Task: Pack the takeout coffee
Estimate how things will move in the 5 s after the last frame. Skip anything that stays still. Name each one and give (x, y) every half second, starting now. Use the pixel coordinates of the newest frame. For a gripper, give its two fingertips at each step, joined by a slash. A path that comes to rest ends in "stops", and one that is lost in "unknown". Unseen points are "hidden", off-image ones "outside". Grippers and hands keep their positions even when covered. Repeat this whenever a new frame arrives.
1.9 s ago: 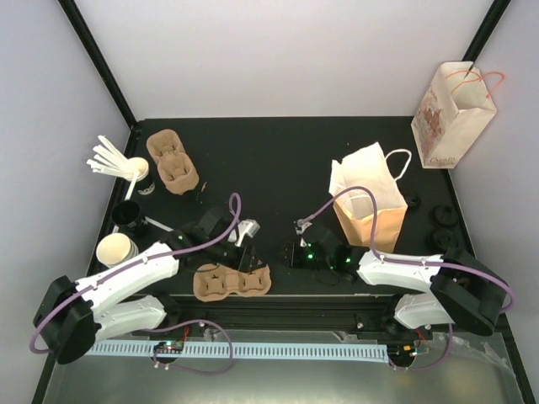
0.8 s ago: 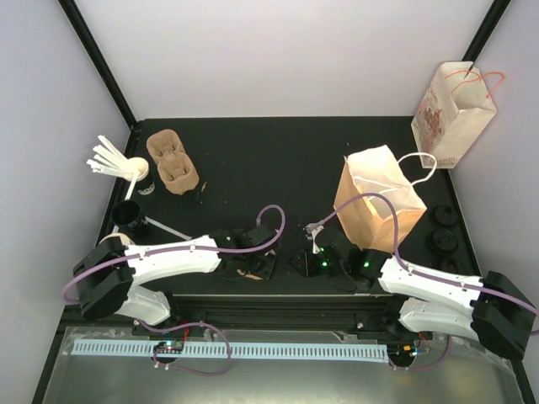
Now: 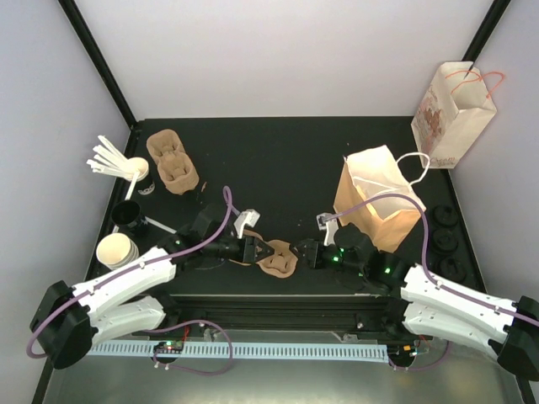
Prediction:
brown pulp cup carrier: (262, 253) (261, 253) (261, 253) (261, 243) (266, 235) (269, 230) (271, 230) (272, 228) (271, 228) (270, 231) (270, 234)
brown pulp cup carrier: (262, 252) (261, 252) (261, 252) (261, 243) (266, 234) (269, 230) (271, 230) (272, 228) (271, 228) (270, 231) (270, 234)
left gripper: (275, 249)/(274, 252) (267, 252)/(265, 257) (268, 254)/(265, 260) (265, 244)/(264, 249) (267, 238)/(266, 241) (269, 232)/(268, 236) (270, 232)/(269, 236) (270, 231)/(269, 235) (269, 232)/(269, 235) (269, 234)/(268, 238) (269, 238)/(268, 241)
right gripper: (290, 246)/(291, 251) (292, 253)/(293, 258) (294, 257)/(295, 262) (298, 258)/(299, 263) (293, 238)/(298, 247) (284, 235)/(289, 242) (283, 233)/(286, 240) (280, 237)/(284, 243) (280, 238)/(282, 244) (281, 238)/(284, 245) (287, 238)/(289, 247)

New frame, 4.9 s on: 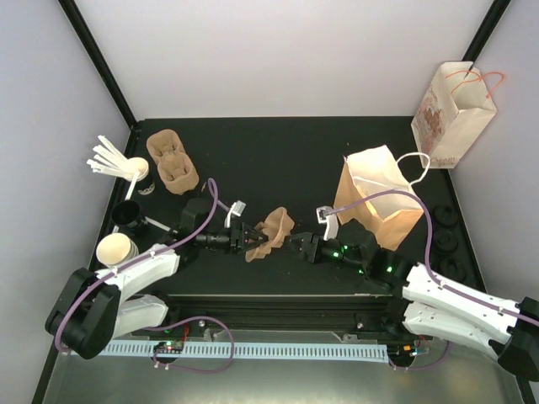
brown pulp cup carrier: (270, 234) (270, 236) (270, 237) (269, 240) (268, 239) (269, 239) (269, 236) (268, 237) (266, 239) (266, 241) (266, 248)
brown pulp cup carrier: (270, 234) (270, 236) (270, 237) (269, 240) (268, 239) (269, 239) (269, 236) (268, 237) (267, 239) (267, 241) (267, 248)
right gripper: (286, 239)/(289, 246) (292, 234)/(288, 253) (299, 230)/(287, 261) (292, 223)/(280, 257) (291, 229)/(276, 263) (294, 229)/(277, 259) (296, 231)/(279, 262) (291, 231)/(278, 259) (286, 231)/(276, 256) (286, 232)/(276, 257) (282, 239)/(275, 263)

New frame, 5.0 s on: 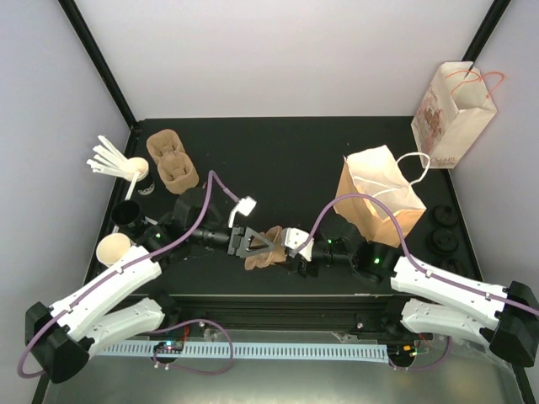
brown pulp cup carrier: (266, 248) (266, 248) (269, 249) (278, 250) (276, 246) (267, 240) (259, 235) (255, 232) (259, 232) (262, 232) (264, 233)
brown pulp cup carrier: (267, 248) (267, 248) (270, 249) (279, 250) (276, 246) (268, 240) (260, 235) (256, 232) (260, 232) (263, 232) (265, 233)
left gripper: (275, 245)/(274, 248) (275, 245)/(275, 248) (274, 245)/(273, 248) (267, 242)/(266, 245) (264, 239)/(263, 243) (258, 236)/(257, 240) (251, 233)/(250, 237) (249, 231)/(248, 235) (254, 232)/(253, 236) stops
right gripper: (282, 240)/(275, 263) (282, 240)/(275, 263) (283, 240)/(276, 263) (288, 239)/(280, 265) (289, 234)/(279, 267) (277, 232)/(271, 255) (265, 230)/(263, 242) (257, 229)/(257, 234) (258, 230)/(258, 235) (274, 229)/(274, 237) (261, 230)/(261, 235)

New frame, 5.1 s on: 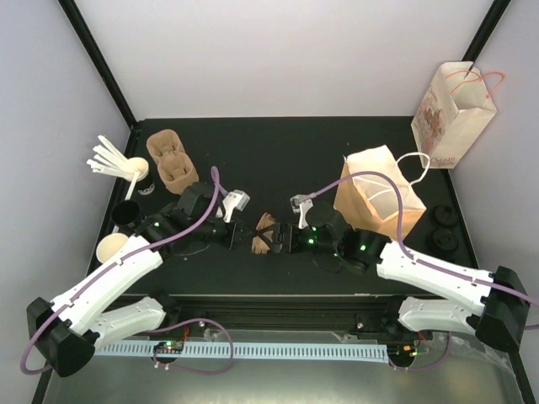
brown pulp cup carrier: (264, 233) (267, 235) (264, 234) (262, 235) (265, 245) (264, 248) (262, 249) (262, 250) stops
brown pulp cup carrier: (265, 233) (267, 235) (265, 234) (263, 235) (266, 245) (266, 248) (264, 249) stops
left gripper: (257, 231)/(256, 236) (260, 232)/(259, 236) (257, 230)/(256, 234) (256, 231)/(255, 235) (264, 239)/(263, 243) (271, 244)/(270, 247) (265, 247)/(264, 251) (263, 249)/(262, 253) (261, 246)/(259, 251) (261, 248)/(259, 252) (263, 251)/(262, 255)
right gripper: (257, 231)/(258, 235) (264, 233)/(265, 238) (275, 238)/(276, 243) (278, 243)/(279, 249) (276, 244)/(277, 252) (286, 244)/(287, 255) stops

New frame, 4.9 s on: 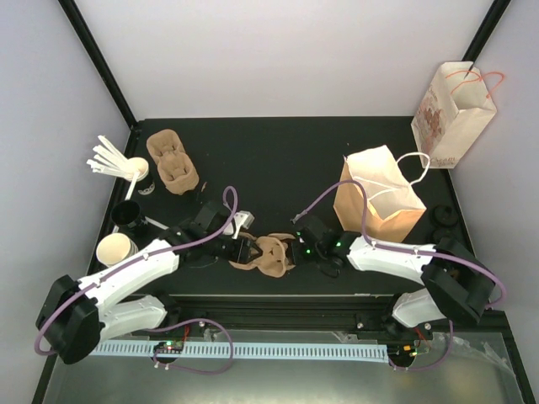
brown pulp cup carrier: (261, 253) (262, 256) (256, 259) (254, 261) (259, 257) (262, 252) (256, 246) (250, 241) stops
brown pulp cup carrier: (266, 252) (266, 255) (260, 257) (258, 259) (265, 256) (271, 251) (268, 246) (265, 241) (264, 240) (265, 245) (263, 247)
left gripper: (263, 251)/(261, 255) (265, 251)/(263, 255) (254, 249)/(253, 254) (252, 250)/(250, 256) (250, 249)/(248, 258) (248, 247)/(245, 259) (244, 243)/(241, 258) (241, 239)/(237, 257) stops
right gripper: (285, 244)/(286, 254) (281, 246)/(283, 256) (276, 251)/(279, 262) (271, 255)/(273, 265) (269, 264)/(272, 273) (268, 271)/(272, 280) (267, 271)/(273, 282) (266, 271)/(273, 284) (262, 253)/(269, 268) (258, 218)/(261, 233) (268, 223)/(269, 236)

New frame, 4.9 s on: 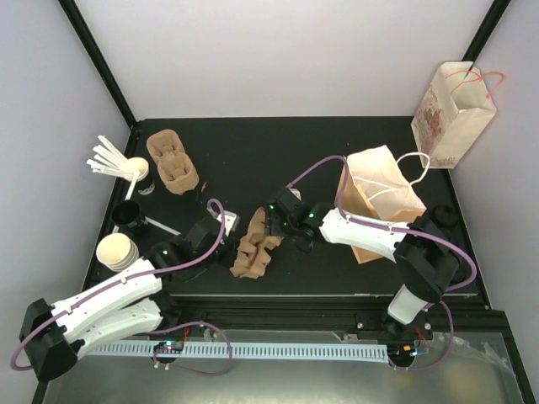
brown pulp cup carrier: (248, 242) (242, 235) (217, 215) (215, 222) (222, 222) stops
brown pulp cup carrier: (262, 245) (271, 257) (274, 260) (274, 260) (273, 260) (271, 260) (269, 259) (283, 226) (352, 172) (392, 175) (432, 178)
left gripper: (240, 242)/(236, 254) (236, 236)/(232, 245) (242, 211)/(237, 221) (264, 204)/(258, 221) (236, 212)/(233, 229) (227, 216)/(225, 233) (229, 218)/(226, 233) (240, 218)/(237, 231) (278, 212)/(276, 220) (318, 203)/(315, 212) (359, 194)/(354, 204)
right gripper: (265, 221)/(267, 235) (280, 230)/(281, 243) (279, 231)/(283, 245) (274, 240)/(282, 254) (260, 263)/(274, 276) (258, 269)/(273, 281) (262, 266)/(276, 278) (280, 229)/(291, 242) (346, 170)/(351, 181) (385, 172)/(386, 181) (424, 174)/(422, 182)

